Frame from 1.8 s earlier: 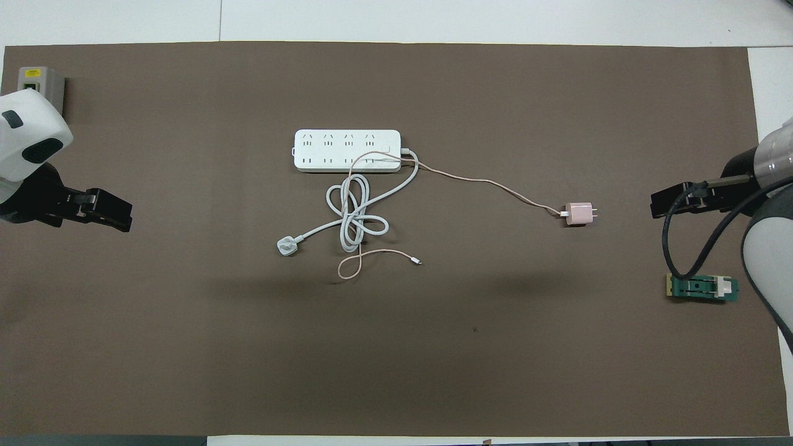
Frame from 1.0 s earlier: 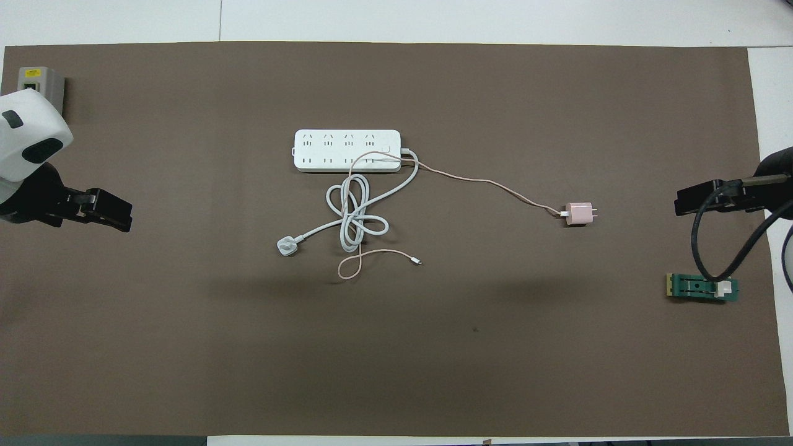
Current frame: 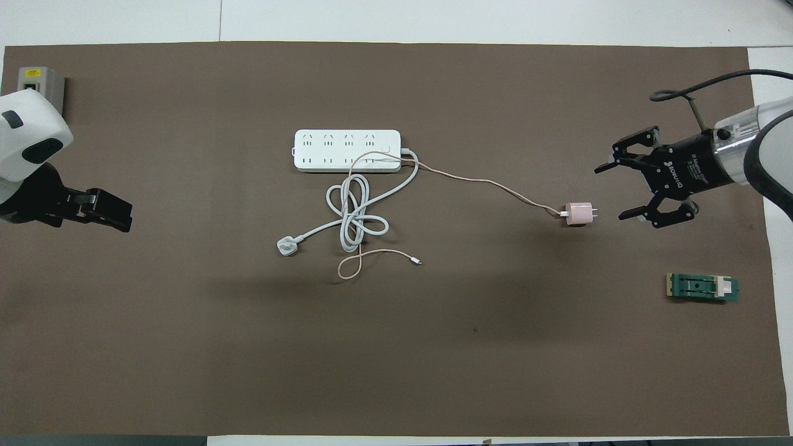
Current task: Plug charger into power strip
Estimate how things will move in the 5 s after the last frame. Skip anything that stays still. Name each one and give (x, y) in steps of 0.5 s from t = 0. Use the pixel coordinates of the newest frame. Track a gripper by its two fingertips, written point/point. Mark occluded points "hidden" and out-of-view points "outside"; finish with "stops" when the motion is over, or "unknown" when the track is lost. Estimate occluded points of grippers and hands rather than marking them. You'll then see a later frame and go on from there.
pink charger: (579, 213) (579, 213) (579, 213) (579, 213) (576, 208) (571, 199) (526, 172) (433, 161) (348, 166) stops
robot's left gripper: (124, 224)/(59, 220) (124, 224)/(59, 220) (124, 224)/(59, 220) (124, 224)/(59, 220) (124, 224)/(59, 220) (124, 224)/(59, 220) (124, 224)/(59, 220) (124, 224)/(59, 220) (124, 224)/(59, 220) (132, 217)/(72, 217) (168, 171)/(143, 193)
robot's right gripper: (619, 214)/(597, 172) (595, 217)/(580, 173) (585, 222)/(573, 179) (585, 229)/(572, 188) (581, 226)/(570, 194) (575, 216)/(569, 195) (537, 183)/(530, 159) (439, 164)/(435, 138) (351, 185)/(347, 156) stops

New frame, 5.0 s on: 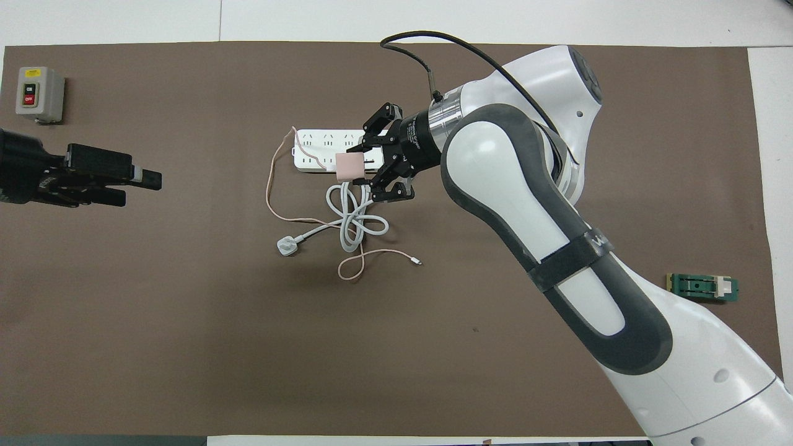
robot's left gripper: (168, 171)/(143, 193) (190, 145)/(189, 173) (242, 150)/(245, 178) (288, 159)/(293, 180) (319, 169)/(320, 184) (339, 169)/(336, 181) (350, 164)/(347, 176) (353, 164)/(350, 175) (358, 165)/(355, 171) (359, 166)/(357, 170) (351, 162)/(349, 166)
robot's right gripper: (355, 183)/(351, 155) (355, 183)/(351, 155) (355, 183)/(351, 155) (355, 183)/(352, 155) (355, 183)/(352, 155) (355, 183)/(352, 155) (355, 183)/(351, 155) (355, 183)/(351, 155) (355, 183)/(351, 155) (356, 183)/(352, 154) (371, 185)/(367, 132)

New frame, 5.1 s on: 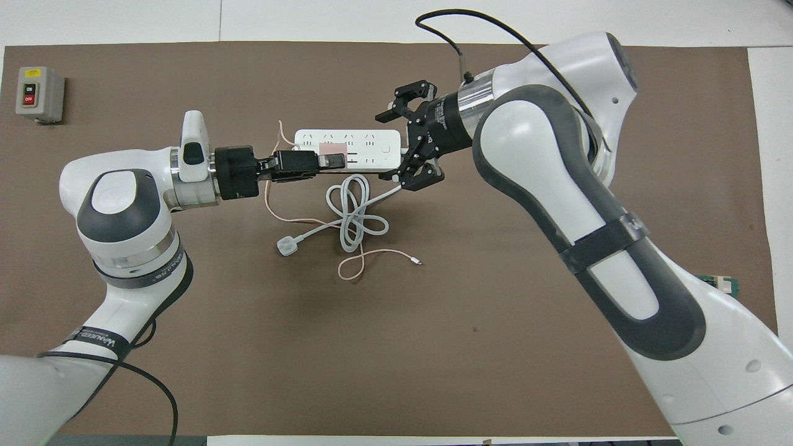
pink charger: (333, 155) (297, 147) (269, 145) (272, 141) (288, 135) (290, 131) hidden hidden hidden (305, 152) (305, 152)
robot's left gripper: (338, 156)/(335, 159) (297, 155)/(289, 153) (268, 172)/(259, 162) (273, 150)/(266, 136) (301, 149)/(296, 134) (282, 145)/(279, 130) (290, 154)/(288, 139) (299, 163)/(297, 149) stops
robot's right gripper: (388, 172)/(385, 118) (477, 150)/(460, 95) (581, 146)/(532, 118) (667, 133)/(604, 143) (704, 198)/(634, 208) (725, 204)/(654, 212) stops

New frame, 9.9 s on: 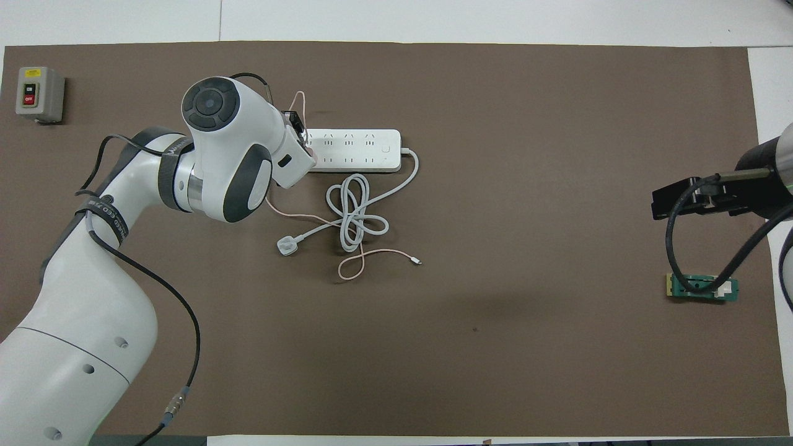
robot's left gripper: (304, 164)/(304, 148) (303, 157)/(302, 113) (191, 133)/(175, 75) (119, 179)/(67, 146) (114, 170)/(49, 170) (103, 188)/(37, 193) (92, 201)/(26, 208) (93, 209)/(26, 217) (92, 205)/(25, 212) (94, 202)/(27, 209) (103, 201)/(37, 207)

